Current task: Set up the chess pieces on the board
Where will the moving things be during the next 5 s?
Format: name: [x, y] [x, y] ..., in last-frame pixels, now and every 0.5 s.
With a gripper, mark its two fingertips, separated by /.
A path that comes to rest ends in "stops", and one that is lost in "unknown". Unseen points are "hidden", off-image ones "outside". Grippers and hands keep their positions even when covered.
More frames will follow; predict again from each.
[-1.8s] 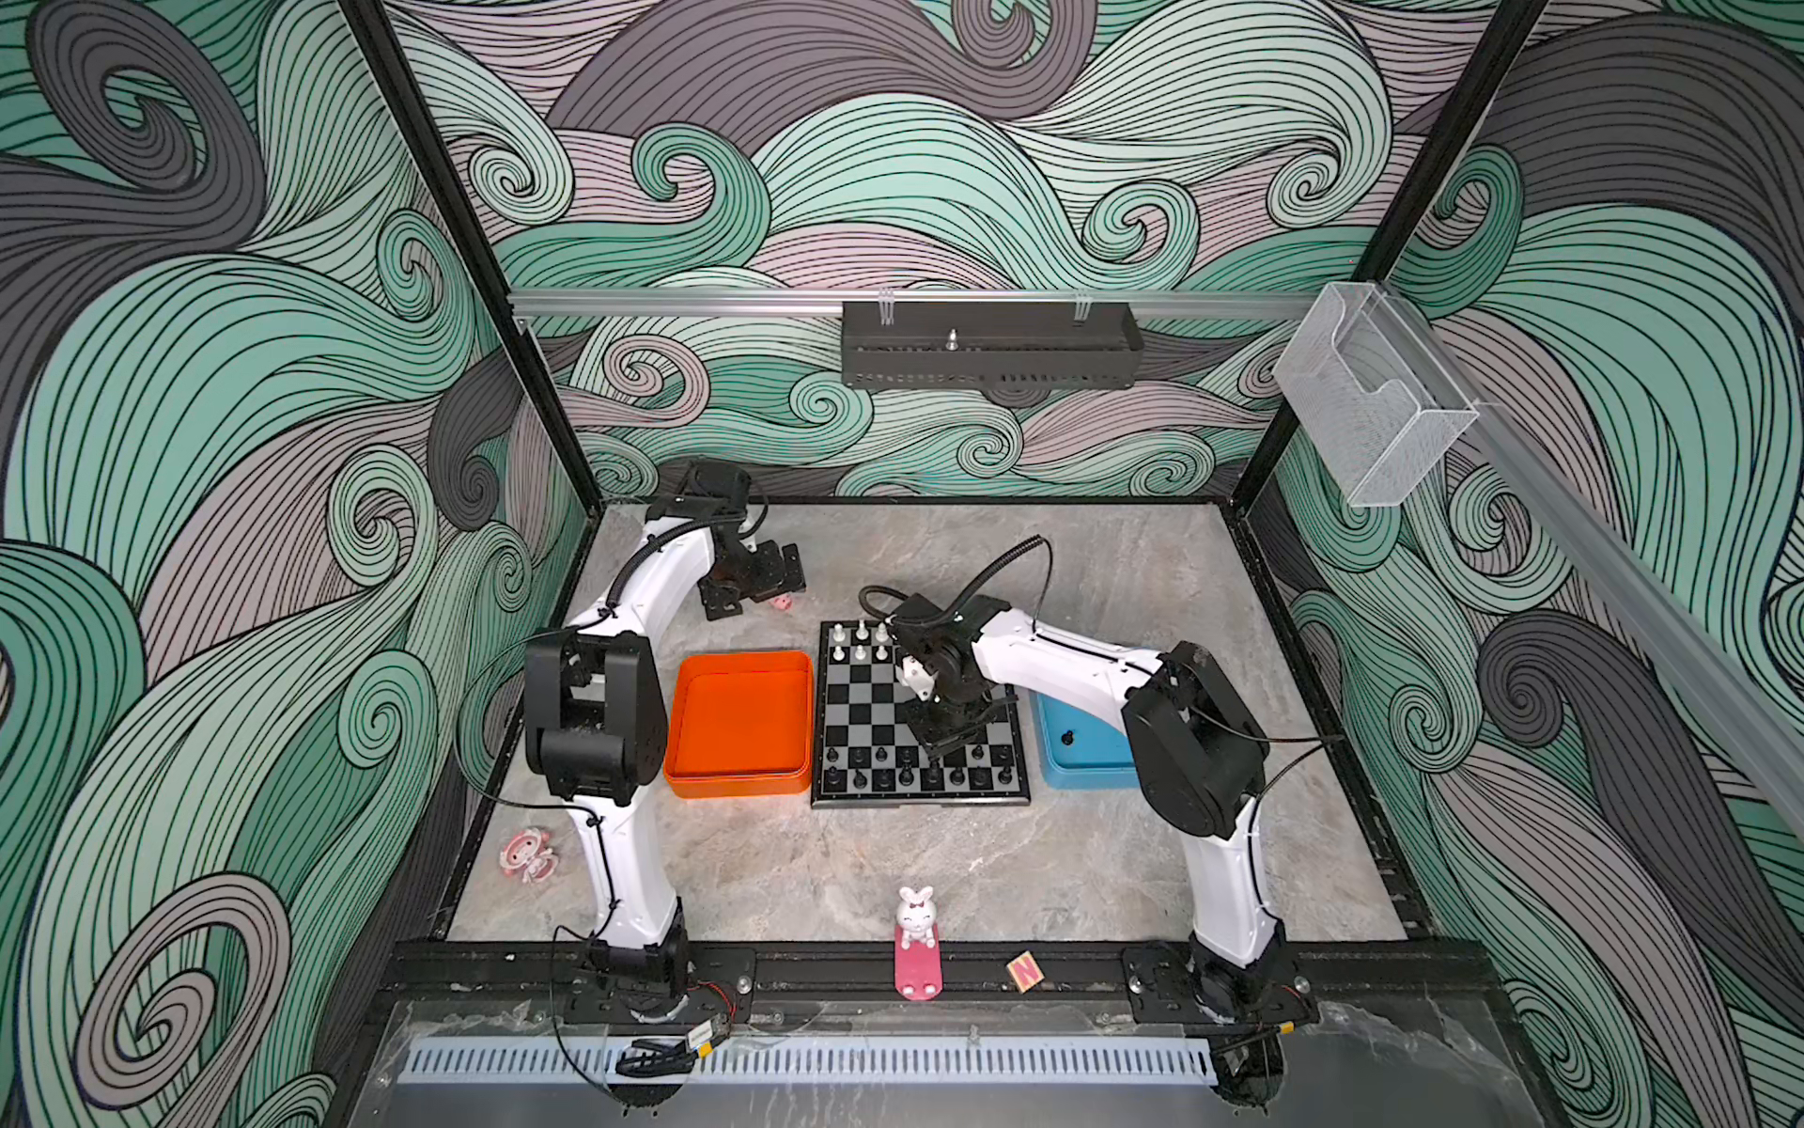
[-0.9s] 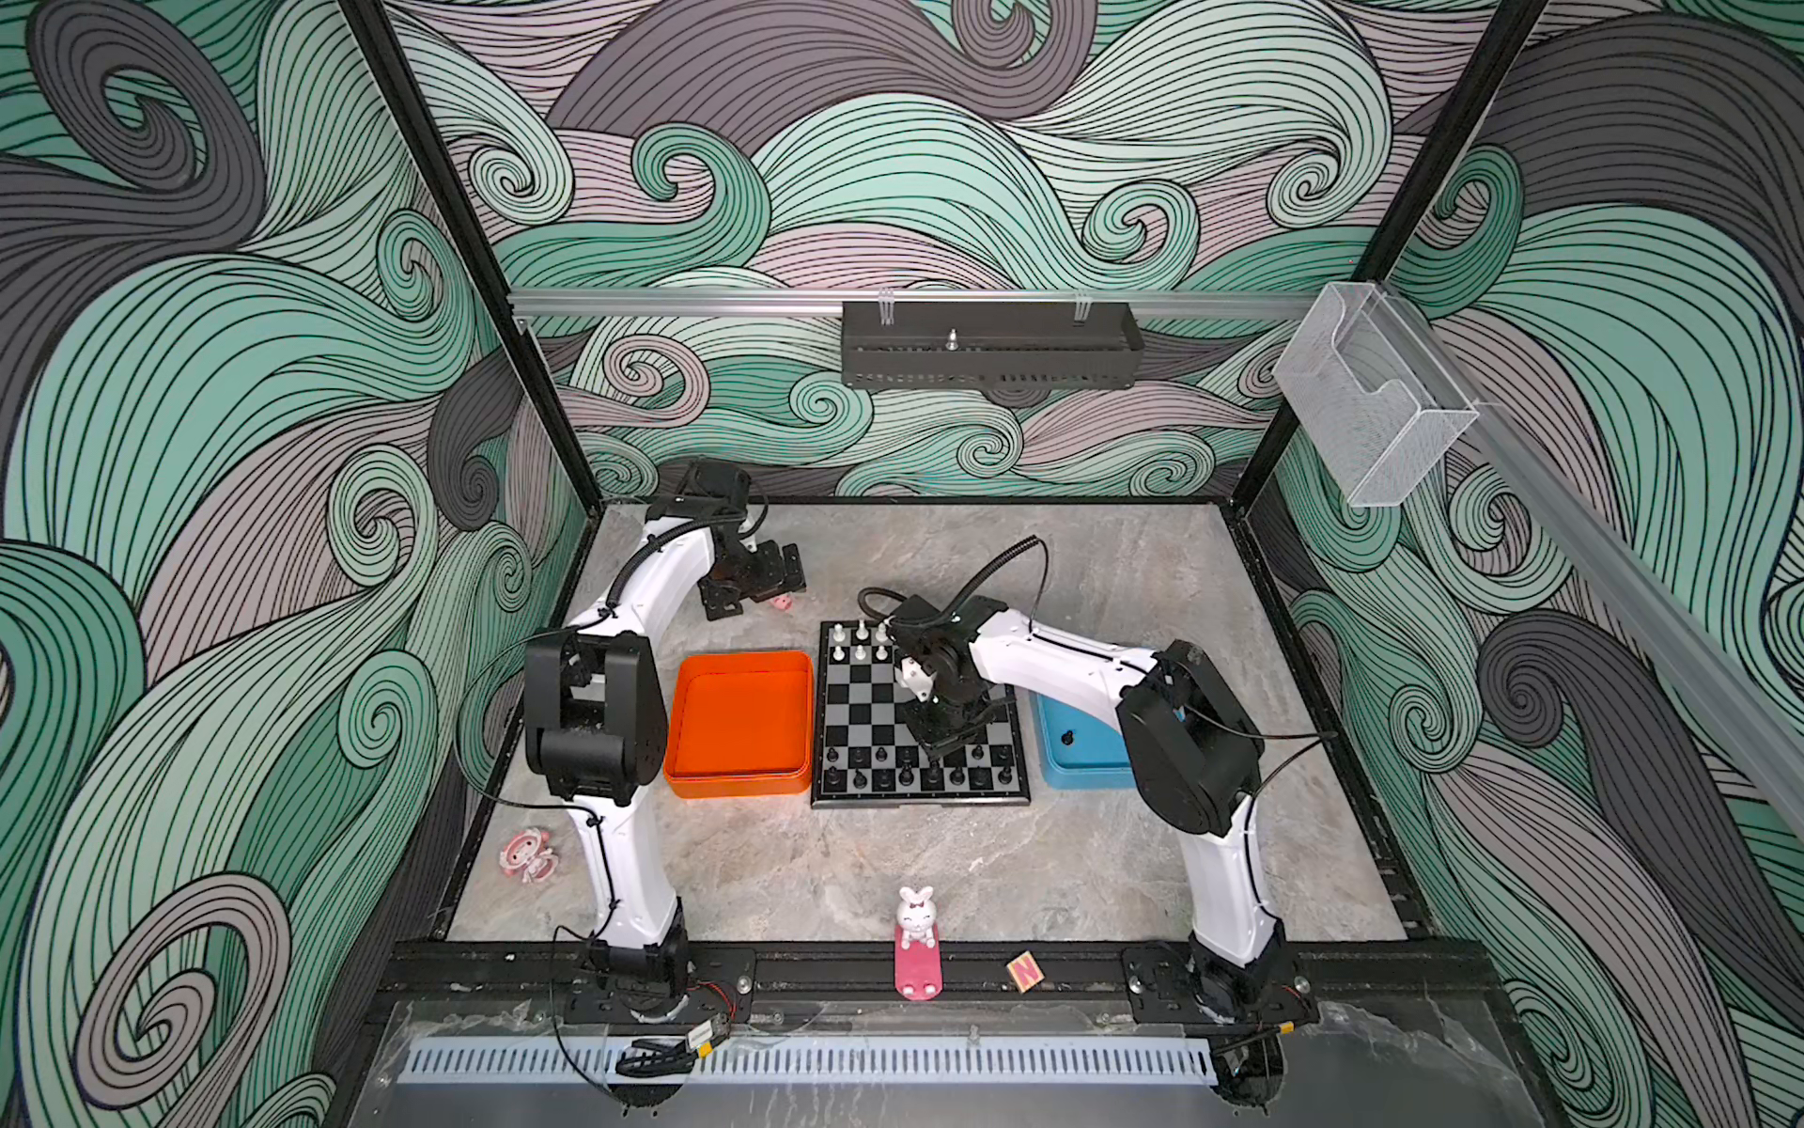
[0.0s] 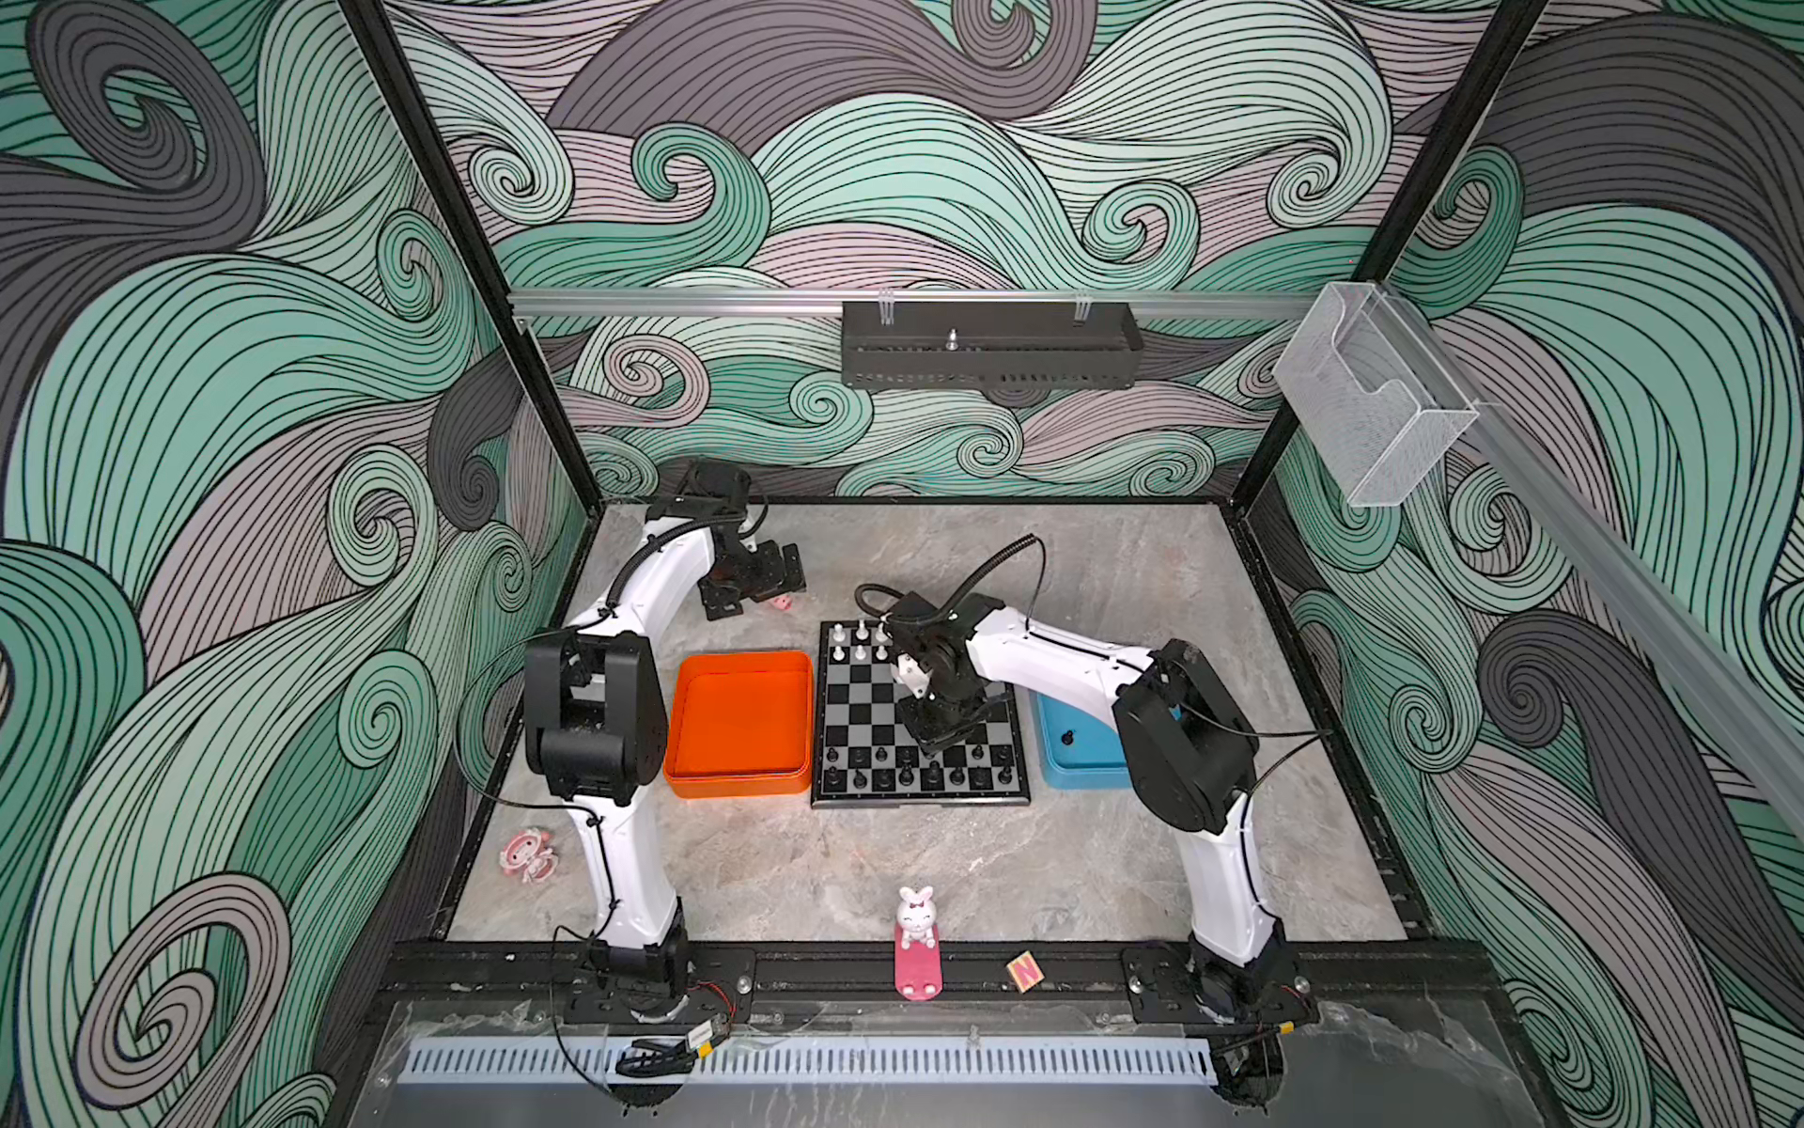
robot's left gripper: [746, 610]/[805, 588] [746, 610]/[805, 588] [746, 610]/[806, 588] [793, 614]/[854, 599] [866, 642]/[929, 639] [866, 637]/[929, 634] [848, 622]/[911, 615] [842, 621]/[904, 613] [842, 622]/[903, 614] [832, 621]/[893, 611] [801, 614]/[861, 599]
robot's right gripper: [924, 753]/[934, 749] [920, 744]/[936, 738] [957, 684]/[978, 679] [1003, 675]/[1067, 671] [1072, 704]/[1130, 709] [1069, 714]/[1101, 717] [1059, 724]/[1085, 726] [1062, 736]/[1081, 738] [1065, 739]/[1074, 740] [1068, 726]/[1074, 727] [1069, 709]/[1075, 709]

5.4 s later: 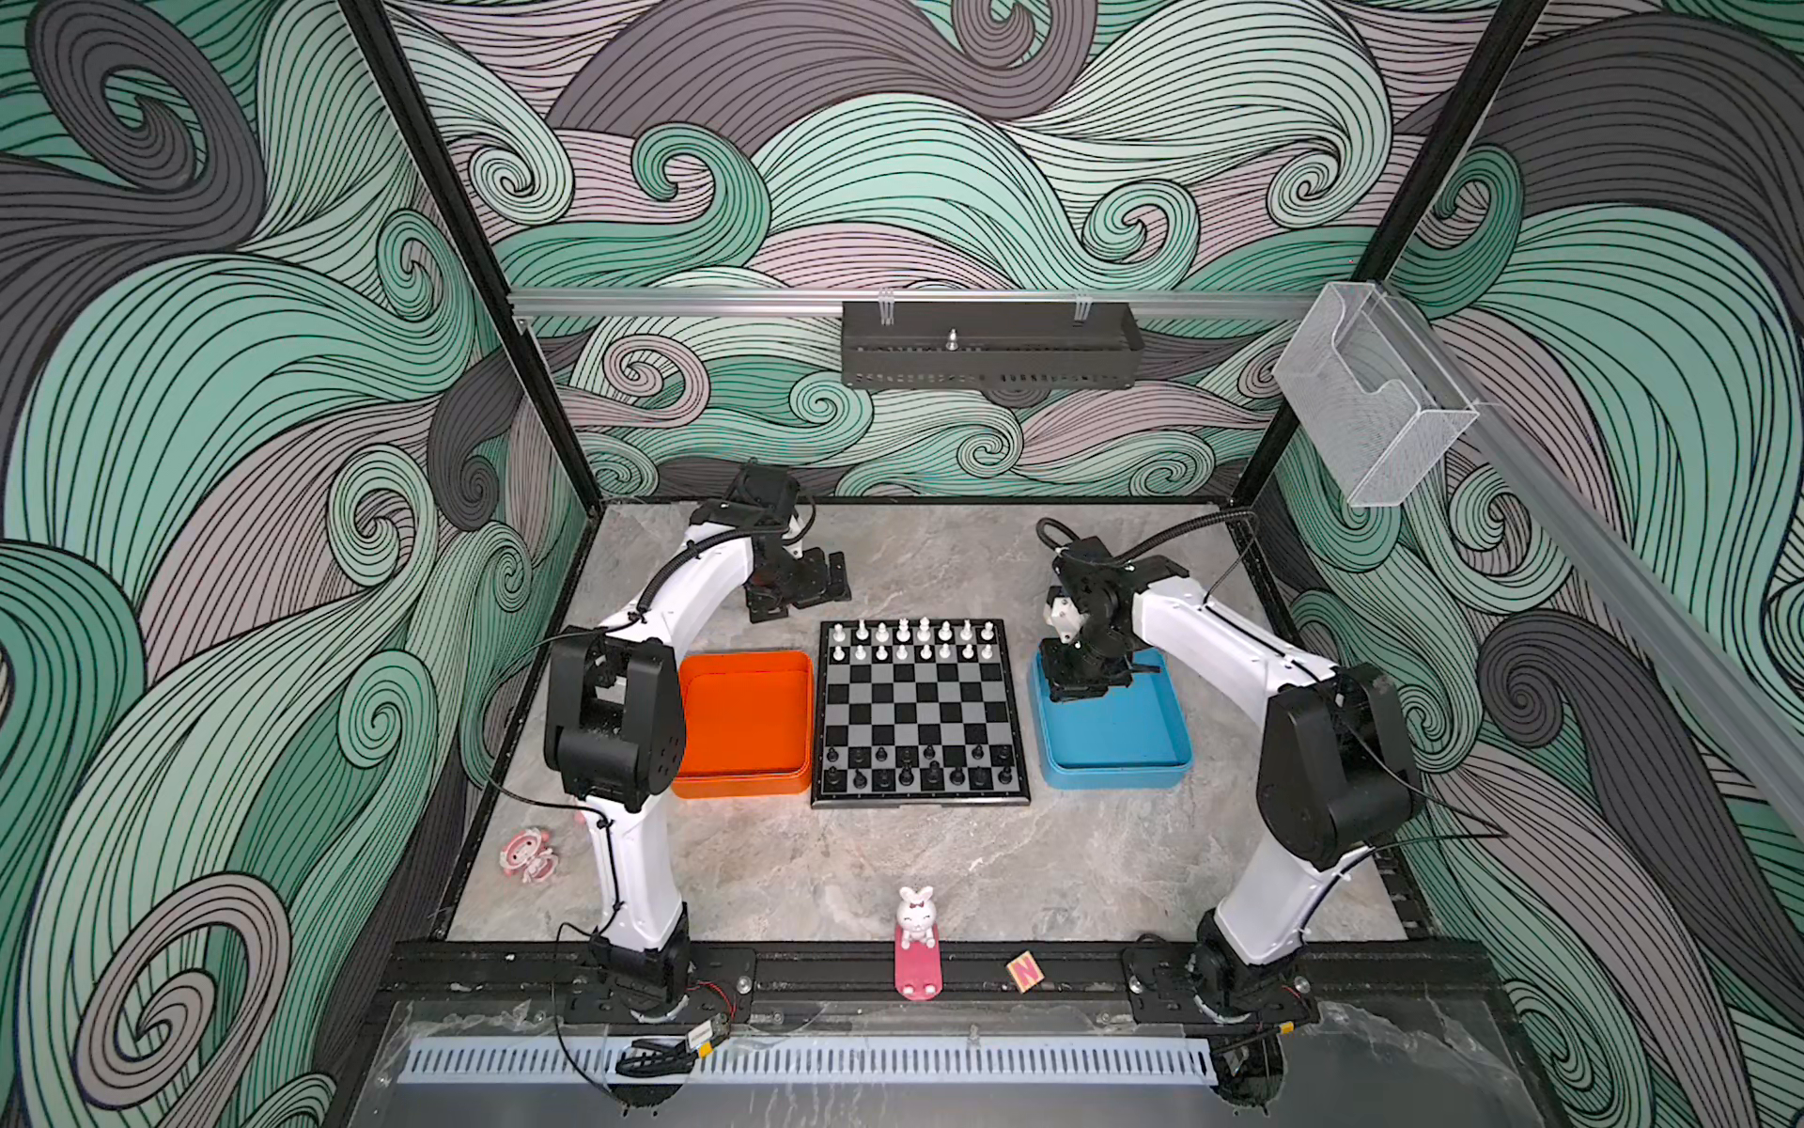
black chess pawn: [1057, 694] [977, 715] [960, 728] [958, 740] stops
robot's right gripper: [1054, 698]/[1060, 698] [965, 711]/[971, 710] [949, 739]/[955, 737] stops

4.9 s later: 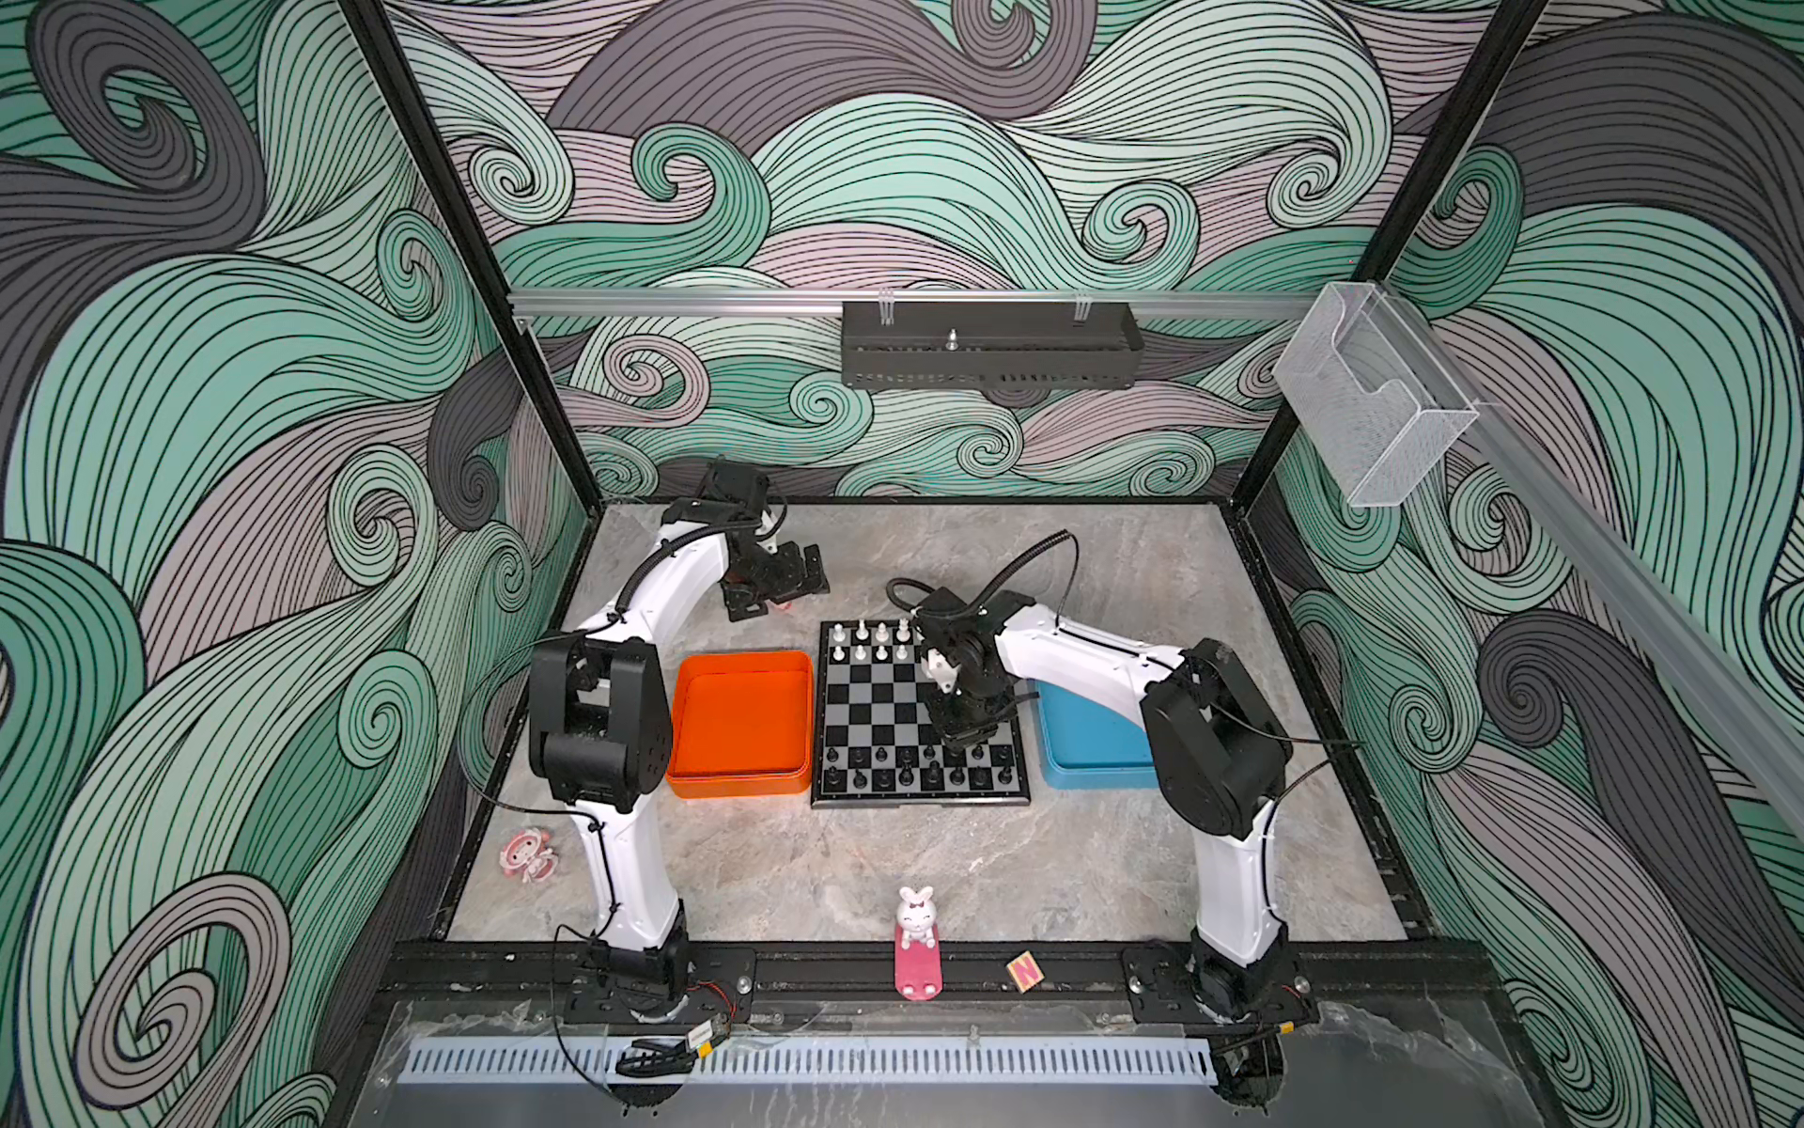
robot's left gripper: [770, 610]/[828, 589] [771, 610]/[829, 589] [771, 610]/[829, 589] [771, 610]/[829, 589] [766, 608]/[825, 588] [698, 591]/[762, 570] [630, 588]/[697, 567] [639, 656]/[706, 642] [658, 670]/[722, 661] stops
robot's right gripper: [952, 748]/[958, 746] [950, 747]/[959, 744] [948, 748]/[958, 744] [948, 748]/[958, 745] [960, 721]/[977, 716] [1042, 621]/[1104, 627] [1122, 603]/[1186, 628] [1142, 604]/[1209, 630] [1155, 633]/[1226, 651] [1144, 637]/[1215, 643] [1120, 637]/[1186, 638]

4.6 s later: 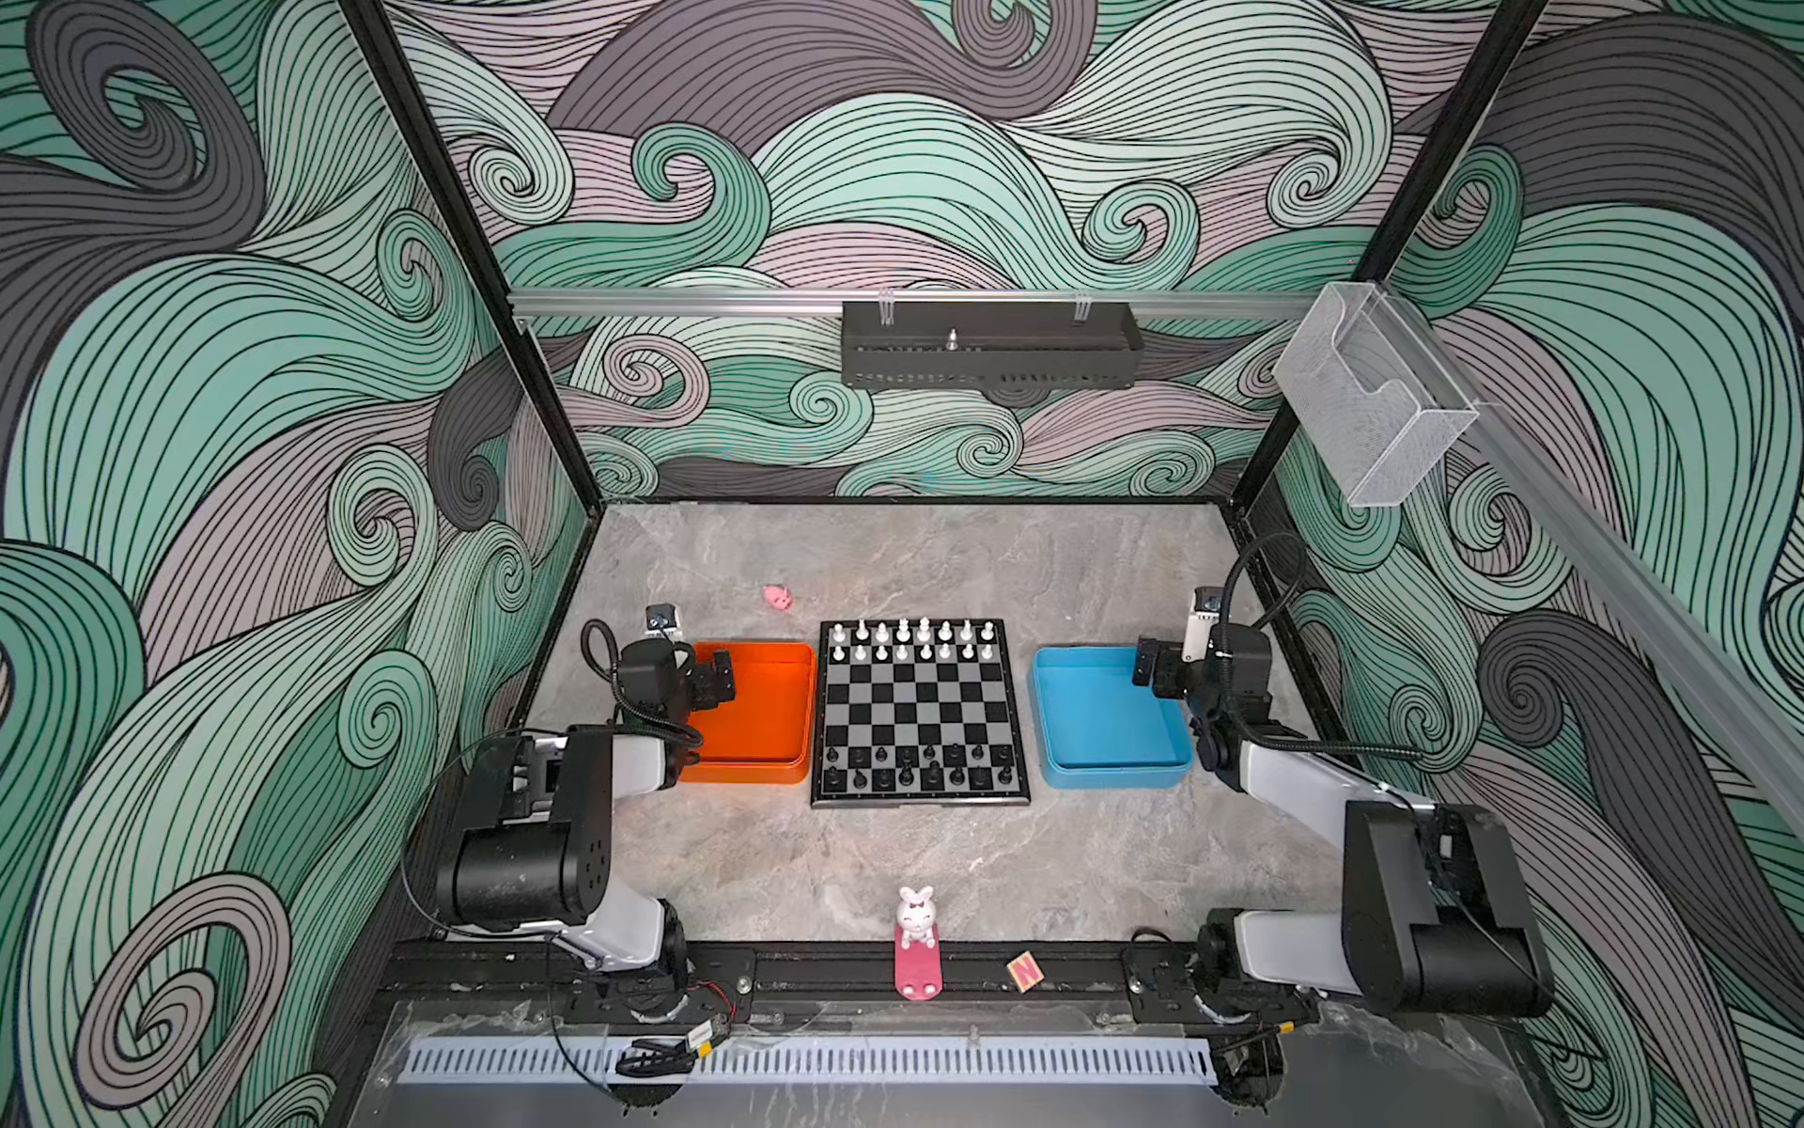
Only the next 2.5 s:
robot's right gripper: [1142, 640]/[1212, 645] [1116, 640]/[1180, 641] stops

